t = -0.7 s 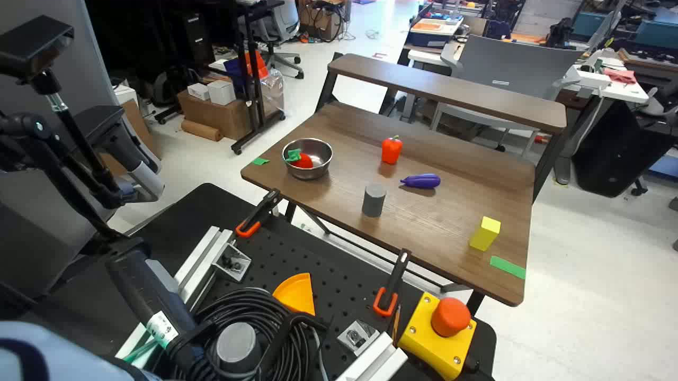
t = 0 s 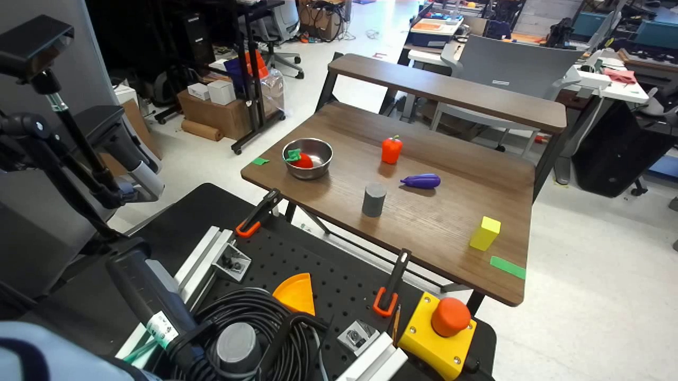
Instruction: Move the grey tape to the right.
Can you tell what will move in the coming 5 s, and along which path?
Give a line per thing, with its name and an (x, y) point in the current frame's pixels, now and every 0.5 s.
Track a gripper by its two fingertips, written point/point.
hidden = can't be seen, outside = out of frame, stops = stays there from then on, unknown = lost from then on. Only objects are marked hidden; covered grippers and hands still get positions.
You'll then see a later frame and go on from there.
grey tape cylinder: (374, 200) (374, 200) (374, 200) (374, 200) (374, 200) (377, 194) (391, 162) (422, 126) (498, 103) (510, 150) (497, 174)
black two-finger gripper: outside outside outside (361, 158)/(408, 178) (358, 170)/(401, 189) (360, 175)/(397, 191) (379, 150)/(406, 164) (415, 120)/(432, 132) (493, 96)/(508, 111) (506, 143)/(520, 159) (494, 166)/(507, 183)

